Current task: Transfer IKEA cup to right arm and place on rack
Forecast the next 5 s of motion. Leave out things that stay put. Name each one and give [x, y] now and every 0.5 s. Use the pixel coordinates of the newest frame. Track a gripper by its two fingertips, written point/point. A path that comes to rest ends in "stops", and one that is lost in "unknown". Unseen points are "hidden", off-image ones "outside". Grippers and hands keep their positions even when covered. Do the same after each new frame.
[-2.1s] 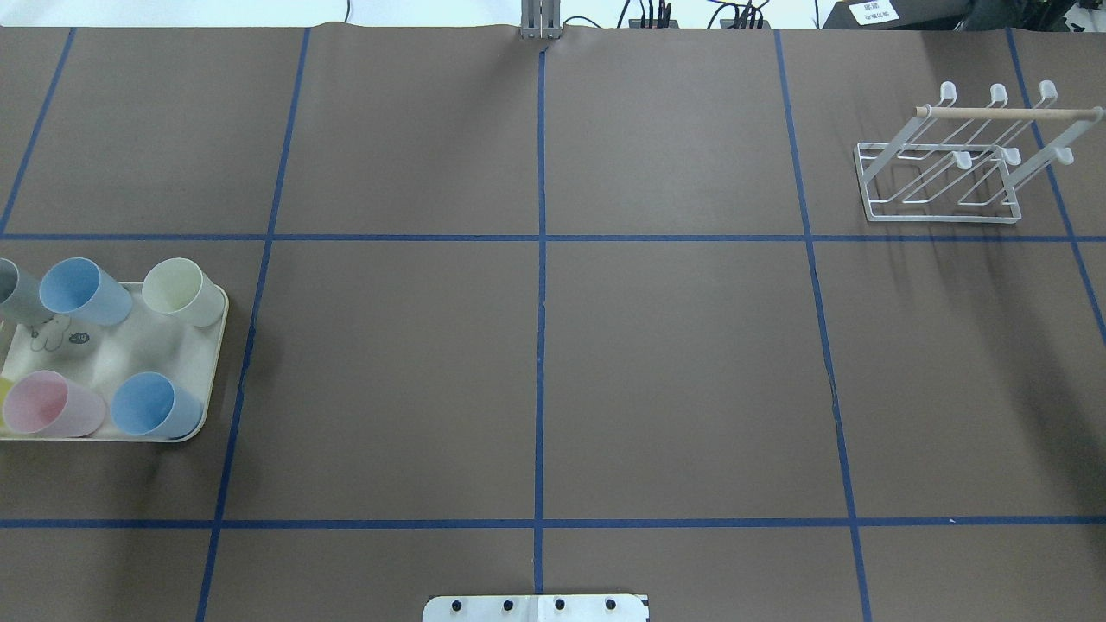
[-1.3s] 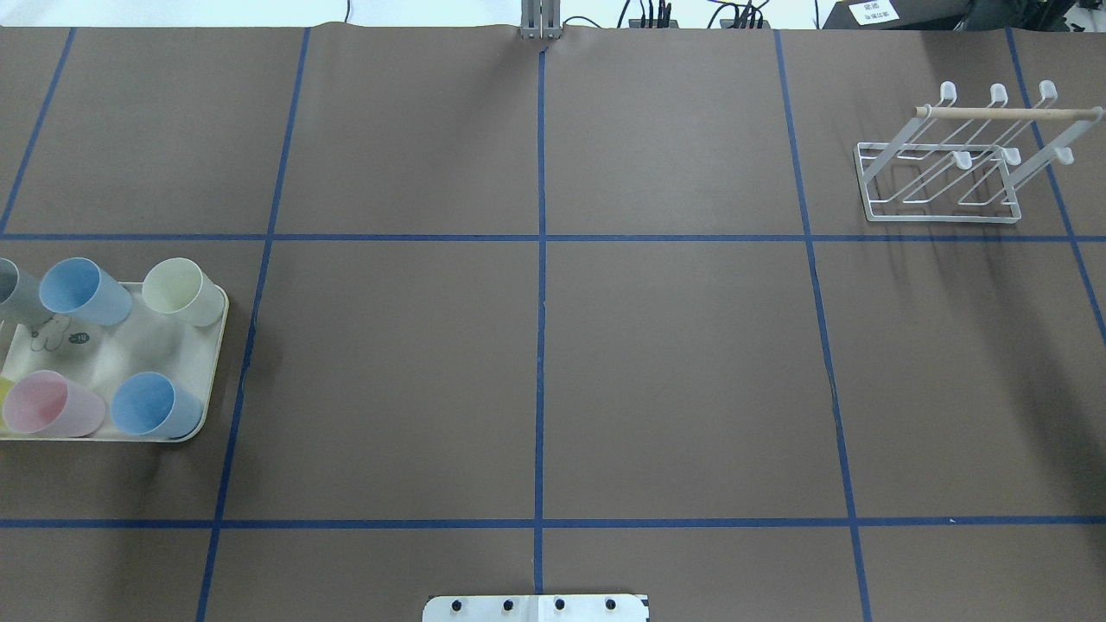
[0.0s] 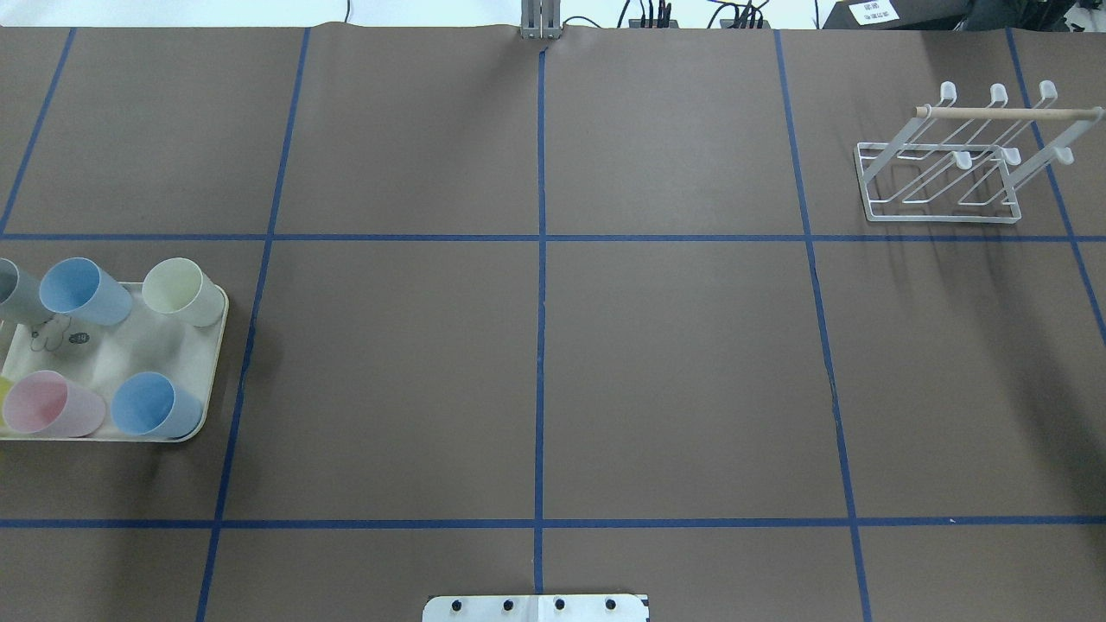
yellow cup: [3, 403] [3, 403] hidden hidden hidden [33, 183] [91, 174] [178, 162] [245, 149] [273, 132] [285, 119]
robot's left gripper: outside outside outside outside outside outside [30, 185]/[31, 184] [136, 183]/[137, 182] [215, 173]/[217, 172] [243, 155]/[244, 154] [254, 146]/[255, 144]
robot's right gripper: outside outside outside outside [1044, 206]/[1099, 190] [984, 214]/[1030, 189] [918, 196]/[964, 177] [836, 178]/[886, 174] [764, 177]/[817, 184] [694, 176]/[744, 198] [655, 159]/[703, 192]

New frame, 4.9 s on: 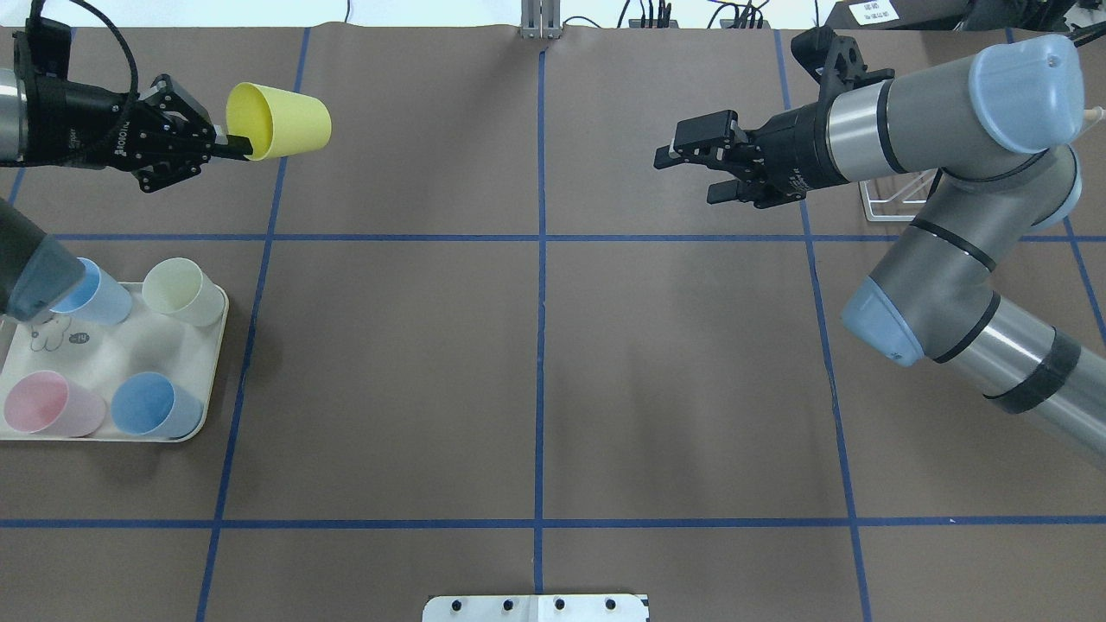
yellow cup: [278, 121] [330, 104] [365, 76] [401, 59] [453, 107] [495, 137] [523, 155] [542, 176] [546, 183] [545, 186] [570, 176]
robot's left gripper: [252, 149]/[252, 148] [309, 139]/[309, 138] [348, 122]/[348, 120] [386, 109]/[386, 107] [418, 163]/[418, 161] [463, 191]/[463, 189] [495, 206]/[495, 204] [510, 231]/[510, 229] [513, 233]/[512, 231] [514, 236]/[513, 230] [506, 250]/[496, 180]
robot's right gripper: [658, 161]/[706, 193] [641, 148]/[685, 187] [628, 133]/[660, 180] [619, 124]/[635, 183] [605, 108]/[605, 177] [585, 128]/[573, 200] [574, 139]/[562, 211] [570, 130]/[557, 203] [568, 135]/[556, 207] [556, 143]/[548, 198] [559, 141]/[550, 195]

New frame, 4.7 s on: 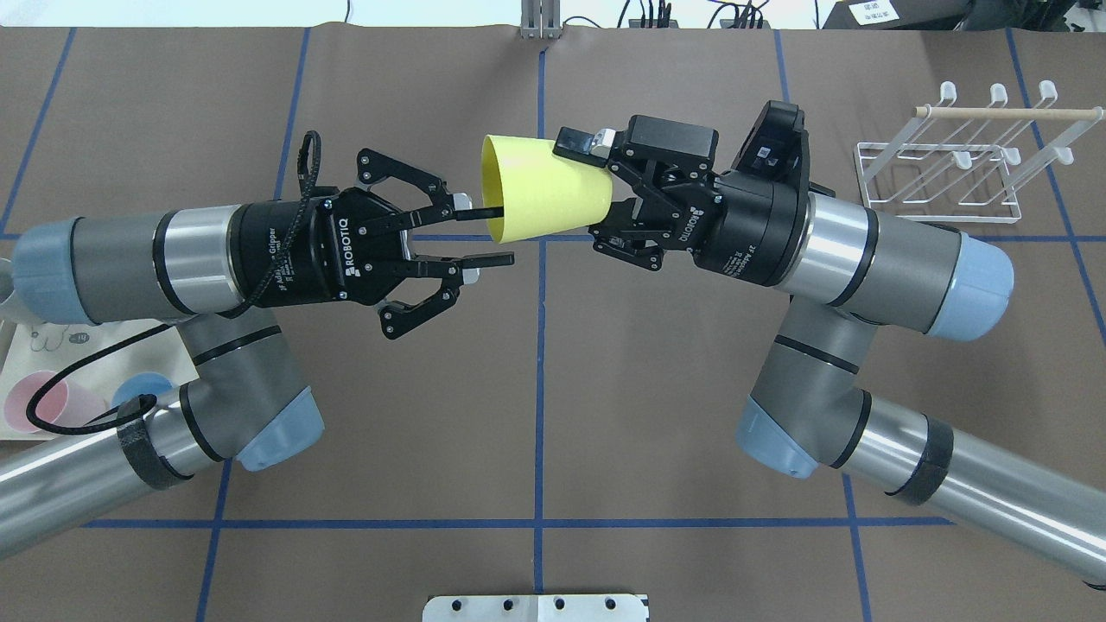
yellow cup: [544, 188] [581, 171] [638, 154] [745, 130] [889, 82] [1011, 93] [1051, 126] [1030, 152] [1002, 157] [1002, 152] [993, 155]
robot's left gripper: [514, 240]/[512, 224] [492, 245]/[473, 143] [449, 218]/[421, 110] [436, 211]/[443, 135] [362, 166]/[388, 105] [266, 120]/[303, 69] [193, 120]/[236, 81] stops
robot's right gripper: [556, 144]/[548, 198] [569, 134]/[558, 189] [651, 123]/[644, 167] [741, 99]/[757, 129] [882, 46]/[916, 62] [1009, 69]/[1057, 60] [1040, 116]/[1093, 100] [997, 151]/[1047, 134] [975, 146]/[1024, 129] [976, 141]/[1026, 124] [969, 145]/[1018, 128]

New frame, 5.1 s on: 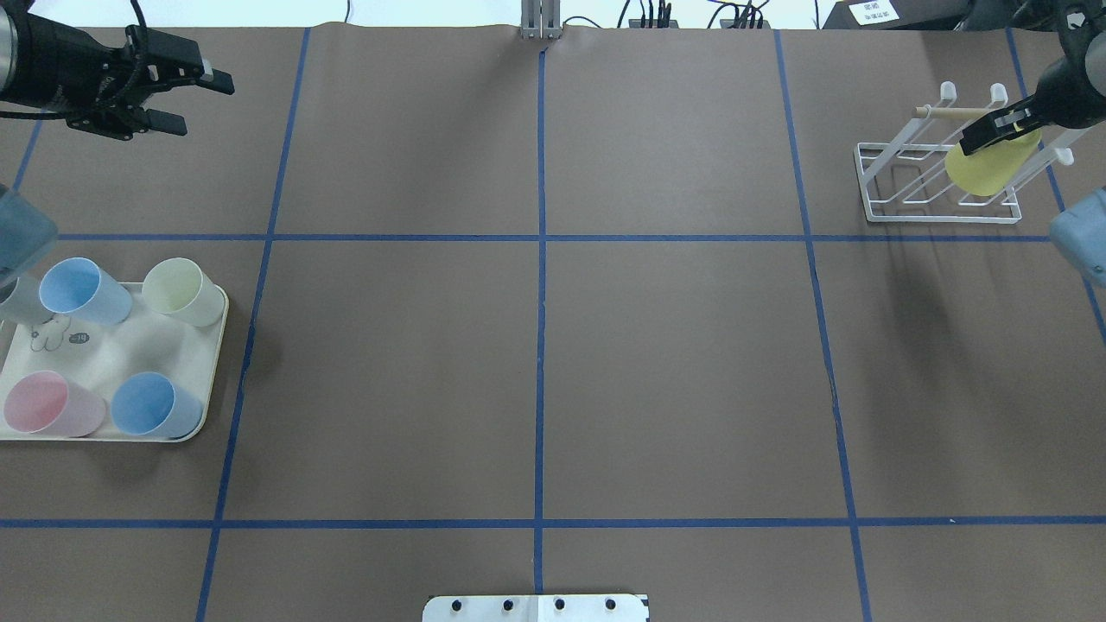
yellow cup: [992, 155] [982, 162] [971, 168] [961, 173] [951, 175] stops
robot's left gripper: [187, 125]/[230, 88] [187, 124]/[230, 86] [185, 128]/[228, 90] [186, 129]/[229, 92] [150, 132]/[197, 103] outside/[53, 161] outside outside/[17, 356] outside/[39, 393] outside/[32, 406] [2, 408]/[4, 408]
robot's right gripper: [967, 146]/[1016, 129] [958, 149]/[1006, 132] [953, 155]/[1000, 138] [943, 154]/[997, 134] [929, 140]/[993, 123] [926, 142]/[991, 128] [916, 154]/[978, 140] [906, 156]/[968, 142] stops

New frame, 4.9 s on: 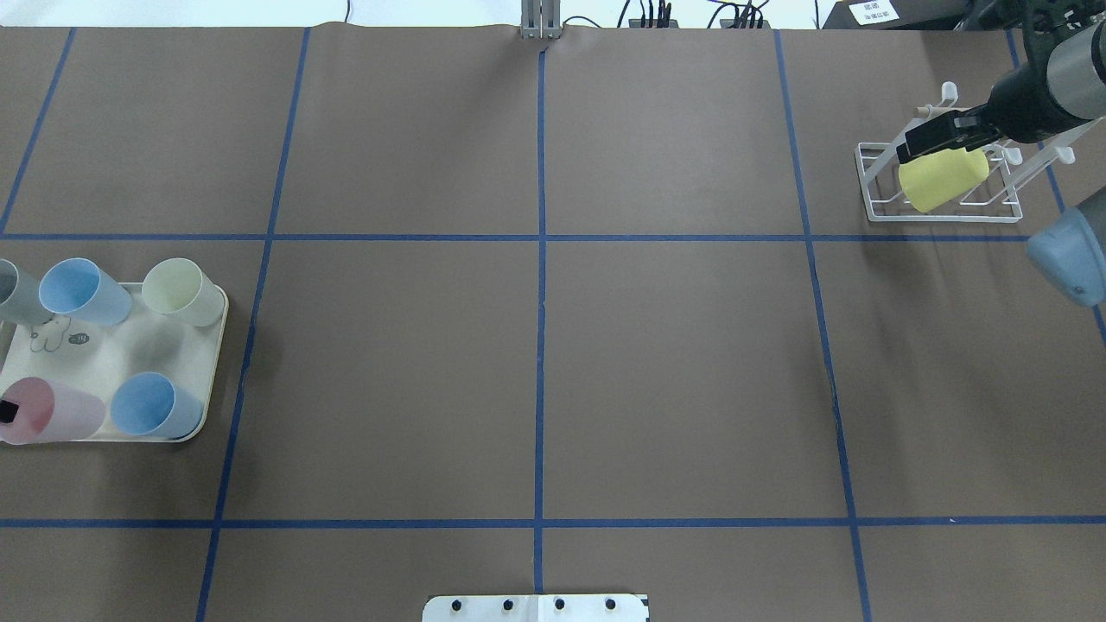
pink cup: [48, 411] [21, 369] [22, 308] [77, 198] [191, 177] [298, 162] [351, 130] [400, 126] [436, 116] [474, 127] [512, 143]
robot's left gripper: [9, 412]/[11, 412] outside outside [32, 217]/[33, 216] [154, 168]/[155, 167] [257, 186]/[259, 184] [310, 164]/[311, 162] [368, 172]/[368, 170] [404, 169]/[404, 166] [434, 171]/[433, 168] [481, 199]/[481, 196]
robot's right gripper: [901, 156]/[963, 144] [901, 155]/[963, 143] [893, 138]/[956, 137] [866, 113]/[923, 137] [849, 115]/[891, 158] [843, 127]/[879, 172] [824, 96]/[852, 159] [783, 59]/[797, 142] [733, 72]/[717, 168] [693, 112]/[664, 208] [657, 135]/[629, 231]

